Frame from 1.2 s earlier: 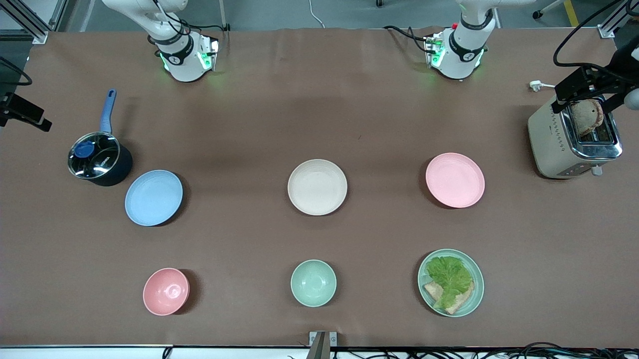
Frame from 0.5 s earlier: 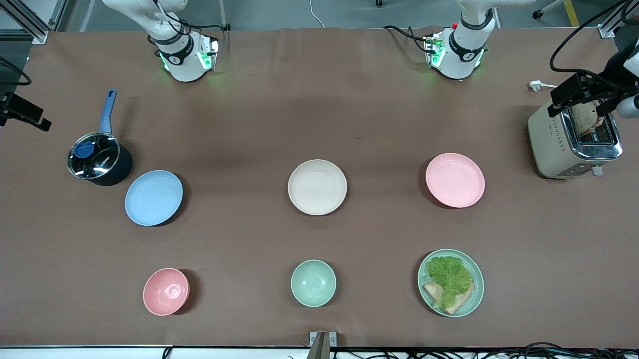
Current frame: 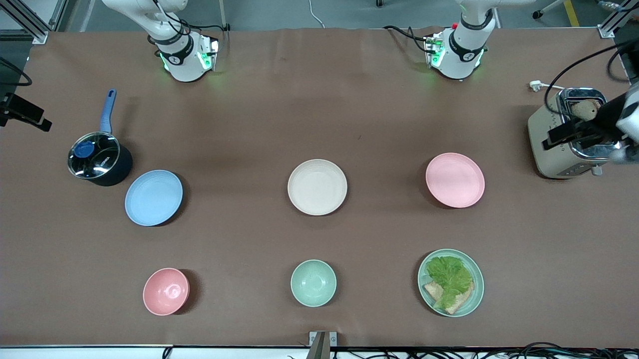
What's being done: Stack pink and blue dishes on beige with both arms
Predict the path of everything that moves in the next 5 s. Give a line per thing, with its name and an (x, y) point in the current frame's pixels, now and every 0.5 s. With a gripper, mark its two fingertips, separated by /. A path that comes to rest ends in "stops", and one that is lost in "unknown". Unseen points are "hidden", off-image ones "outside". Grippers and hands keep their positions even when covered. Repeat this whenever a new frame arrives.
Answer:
pink plate: (455, 181) (455, 181) (455, 181) (455, 181) (454, 188) (407, 184) (365, 181) (339, 184) (318, 185) stops
blue plate: (154, 197) (154, 197) (154, 197) (154, 197) (155, 197) (137, 196) (150, 192) (210, 185) (266, 179) (290, 178) (311, 175)
robot's left gripper: (547, 146)/(582, 144) (504, 172)/(532, 173) (480, 181)/(501, 180) (473, 185)/(487, 184) (479, 188)/(481, 188) (450, 190)/(452, 191) (376, 177)/(377, 177) (354, 183)/(356, 183) (342, 178)/(344, 177) (338, 185)/(355, 182) (380, 197)/(409, 193)
robot's right gripper: (8, 123)/(49, 127) (43, 164)/(77, 167) (88, 200)/(111, 200) (115, 205)/(131, 203) (126, 203)/(131, 202) (115, 201)/(116, 201) (90, 190)/(91, 190) (162, 174)/(163, 174) (232, 176)/(233, 176) (255, 178)/(256, 178) (283, 174)/(284, 174)

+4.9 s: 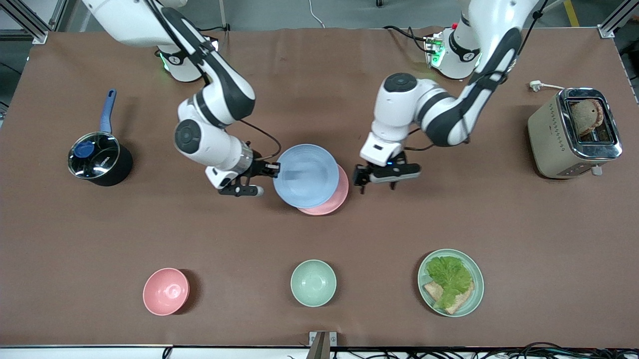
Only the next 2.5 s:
blue plate: (307, 176) (322, 174) (321, 179) stops
robot's left gripper: (363, 192)/(391, 188) (408, 205)/(439, 202) (454, 195)/(489, 195) (544, 164)/(588, 166) (598, 134)/outside (597, 111)/outside
robot's right gripper: (275, 175)/(276, 175) (293, 172)/(294, 172) (290, 175)/(293, 175) (273, 178)/(293, 178) (169, 161)/(201, 166) (36, 141)/(72, 147)

